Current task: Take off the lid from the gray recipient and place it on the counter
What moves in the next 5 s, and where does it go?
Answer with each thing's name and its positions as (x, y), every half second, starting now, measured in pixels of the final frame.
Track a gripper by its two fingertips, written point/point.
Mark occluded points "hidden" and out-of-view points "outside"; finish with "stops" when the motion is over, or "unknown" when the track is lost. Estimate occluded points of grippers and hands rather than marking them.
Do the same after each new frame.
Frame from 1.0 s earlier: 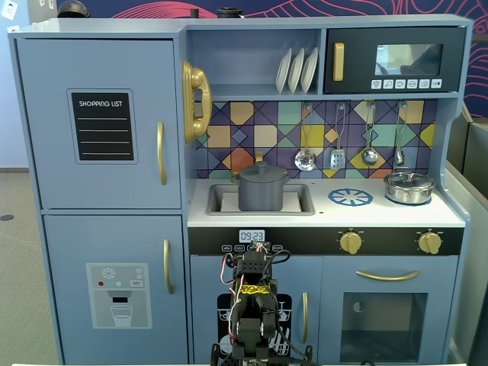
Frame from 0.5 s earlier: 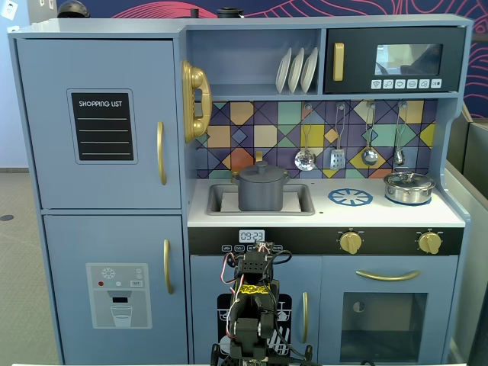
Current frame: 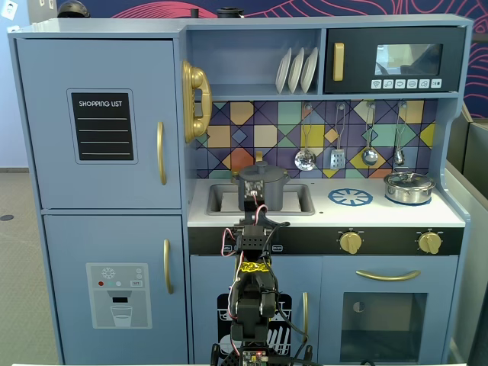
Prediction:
gray pot lid: (262, 172) (262, 172) (262, 172) (262, 172) (262, 172) (262, 172) (262, 172) (260, 159) (299, 177) (339, 194) (339, 203)
black robot gripper: (252, 221)/(258, 221) (252, 213)/(260, 213) (252, 199)/(265, 198) (253, 185)/(270, 184) (254, 171)/(274, 169) (255, 168)/(274, 167) (256, 165)/(265, 165) (255, 152)/(265, 152) (294, 170)/(303, 170) (332, 188)/(341, 188) (333, 197)/(342, 198)

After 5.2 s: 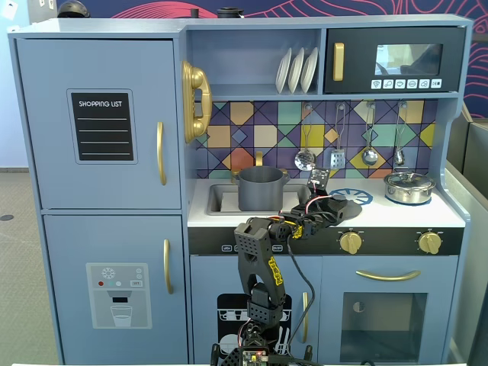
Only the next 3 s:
black robot gripper: (333, 201)/(342, 202) (333, 201)/(342, 202) (329, 197)/(348, 200) (302, 191)/(322, 190) (257, 224)/(274, 226) (256, 247)/(269, 249) (255, 270)/(263, 271)

